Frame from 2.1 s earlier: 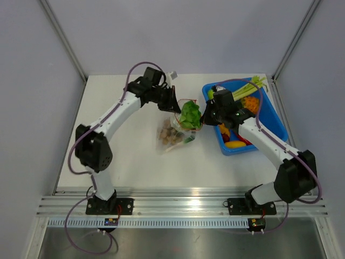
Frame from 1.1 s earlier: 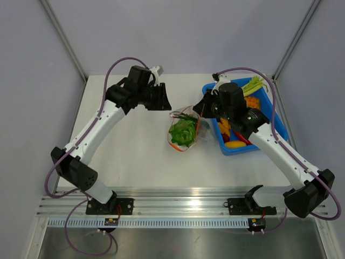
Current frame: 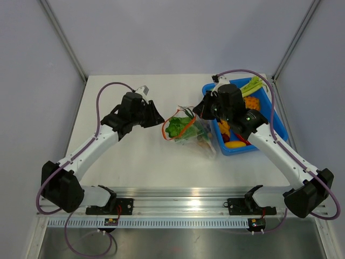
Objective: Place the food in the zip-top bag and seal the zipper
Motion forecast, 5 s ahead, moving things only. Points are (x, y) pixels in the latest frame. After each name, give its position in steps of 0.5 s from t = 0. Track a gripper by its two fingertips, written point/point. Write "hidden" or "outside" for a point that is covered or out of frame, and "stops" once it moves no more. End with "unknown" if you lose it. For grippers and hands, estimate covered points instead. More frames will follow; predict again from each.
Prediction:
clear zip-top bag with orange zipper: (190, 130) (190, 130) (188, 129) (182, 128) (179, 128) (170, 114) (176, 126) (170, 116) (169, 117) (175, 127) (172, 124)
robot's left gripper: (160, 121)/(164, 120) (164, 127)/(166, 126) (165, 127)/(165, 127) (168, 119)/(168, 119) (162, 98)/(162, 98) (165, 108)/(165, 108) (164, 121)/(164, 121) (159, 92)/(159, 92) (168, 113)/(168, 113) (170, 118)/(170, 118) (172, 107)/(172, 107)
robot's right gripper: (194, 110)/(194, 110) (194, 110)/(194, 110) (193, 110)/(193, 110) (189, 116)/(189, 116) (188, 104)/(188, 104) (186, 116)/(186, 116) (184, 121)/(184, 121) (190, 101)/(190, 101) (186, 119)/(186, 119) (191, 125)/(191, 125) (207, 90)/(222, 93)

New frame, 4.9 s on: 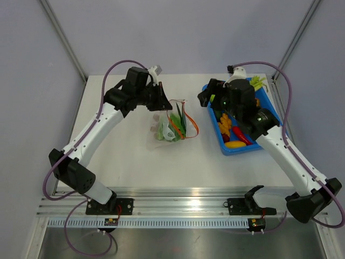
clear zip-top bag with orange zipper: (172, 124) (175, 126) (176, 129) (176, 132) (176, 133) (176, 134) (178, 134) (184, 133) (190, 131) (195, 128) (195, 129)
green apple: (215, 95) (215, 95) (215, 95) (215, 95) (215, 95) (215, 96) (219, 97) (230, 97) (232, 105) (228, 118) (217, 120)
robot's left gripper: (172, 107)/(172, 107) (175, 109)/(175, 109) (178, 113)/(178, 113) (182, 118)/(182, 118) (184, 120)/(184, 120) (185, 121)/(185, 121) (185, 121)/(185, 121) (190, 117)/(190, 117) (208, 110)/(208, 110) (209, 110)/(209, 110) (206, 114)/(206, 114)
robot's right gripper: (199, 95)/(215, 97) (218, 92)/(232, 100) (213, 95)/(226, 103) (212, 95)/(224, 104) (211, 92)/(223, 101) (210, 93)/(221, 102) (211, 94)/(220, 102) (223, 88)/(233, 97) (234, 102)/(246, 109) (222, 117)/(232, 124) (205, 119)/(215, 125)

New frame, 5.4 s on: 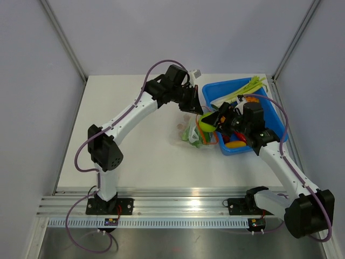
clear zip-top bag with orange zipper: (195, 129) (191, 129) (189, 128) (191, 122) (193, 115) (197, 124) (197, 127) (196, 127) (195, 127) (189, 125) (186, 124)
green apple: (208, 122) (207, 120) (206, 119) (209, 111) (215, 96) (220, 102) (228, 114) (230, 124) (231, 123) (234, 121) (234, 121)
robot's left gripper: (203, 113)/(203, 113) (204, 116)/(204, 116) (204, 116)/(204, 116) (204, 114)/(204, 114) (210, 97)/(210, 97) (210, 108)/(210, 108) (205, 111)/(205, 111) (204, 112)/(204, 112) (202, 114)/(202, 114) (190, 106)/(190, 106) (186, 107)/(186, 107)
robot's right gripper: (203, 120)/(212, 127) (199, 118)/(210, 125) (198, 116)/(209, 124) (200, 114)/(211, 122) (207, 93)/(220, 101) (210, 104)/(224, 111) (226, 107)/(239, 116) (226, 112)/(240, 121) (215, 123)/(225, 128) (203, 122)/(212, 124) (198, 123)/(206, 125)

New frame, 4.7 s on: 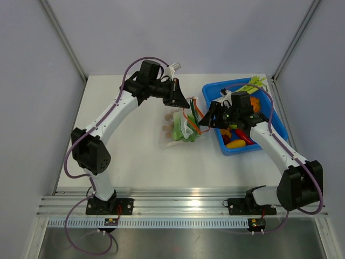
clear zip-top bag with orange zipper: (185, 124) (187, 124) (188, 119) (181, 115) (174, 121) (171, 124) (177, 124) (186, 123) (190, 121) (190, 122) (190, 124)
green apple: (234, 121) (234, 121) (235, 121) (235, 121) (235, 121) (235, 121) (235, 121) (235, 121) (235, 119) (232, 114) (214, 112)
robot's left gripper: (189, 106)/(189, 106) (184, 107)/(184, 107) (170, 104)/(170, 104) (170, 99)/(170, 99) (170, 104)/(170, 104) (172, 108)/(172, 108) (175, 106)/(175, 106) (184, 106)/(184, 106) (187, 103)/(187, 103) (191, 105)/(191, 105) (193, 105)/(193, 105)
robot's right gripper: (200, 123)/(209, 125) (200, 124)/(203, 124) (200, 109)/(200, 109) (193, 108)/(193, 108) (194, 118)/(201, 119) (220, 98)/(235, 104) (232, 117)/(249, 124) (230, 118)/(246, 124) (230, 118)/(243, 123) (232, 111)/(245, 117) (213, 110)/(226, 115)

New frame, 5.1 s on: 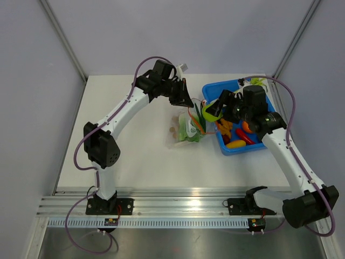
clear zip-top bag with orange zipper: (190, 124) (190, 124) (192, 122) (192, 124) (193, 123) (194, 121) (191, 117) (190, 115) (189, 113) (187, 117) (184, 121)
green apple: (212, 112) (203, 112) (202, 107) (202, 108) (201, 108) (198, 107) (191, 101) (190, 99) (190, 96) (190, 99) (193, 104)
robot's left gripper: (193, 105)/(193, 105) (195, 106)/(195, 106) (198, 104)/(198, 104) (197, 104)/(197, 104) (197, 104)/(197, 104) (194, 106)/(194, 106) (186, 100)/(186, 100) (186, 102)/(186, 102) (190, 99)/(190, 99) (192, 102)/(192, 102) (191, 105)/(192, 105)
robot's right gripper: (208, 110)/(221, 115) (198, 109)/(210, 114) (195, 105)/(207, 112) (197, 106)/(211, 114) (209, 112)/(226, 117) (217, 118)/(217, 118) (207, 109)/(207, 109) (199, 103)/(199, 103) (191, 100)/(191, 100) (190, 108)/(190, 108) (190, 111)/(190, 111)

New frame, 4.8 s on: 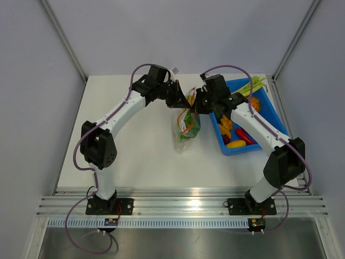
clear zip-top bag with orange zipper: (187, 120) (182, 124) (184, 128) (186, 132) (187, 134) (187, 134) (186, 133) (185, 132) (187, 129) (191, 126) (193, 121)
green apple: (191, 102) (197, 110) (203, 121) (203, 125) (202, 128) hidden hidden (199, 128) (200, 124) (202, 118) (197, 108)
robot's left gripper: (191, 106)/(191, 106) (191, 105)/(195, 103) (190, 108)/(195, 104) (183, 103)/(188, 101) (178, 119)/(194, 125) (190, 128)/(201, 136) (193, 130)/(199, 135) (196, 130)/(196, 130) (190, 116)/(190, 116) (192, 111)/(192, 111) (190, 109)/(190, 109)
robot's right gripper: (190, 111)/(190, 111) (187, 111)/(189, 111) (185, 113)/(191, 114) (189, 112)/(195, 113) (220, 114)/(230, 118) (224, 120)/(236, 125) (224, 121)/(237, 127) (222, 124)/(234, 130) (215, 129)/(226, 134) (207, 130)/(218, 135) (211, 126)/(211, 126)

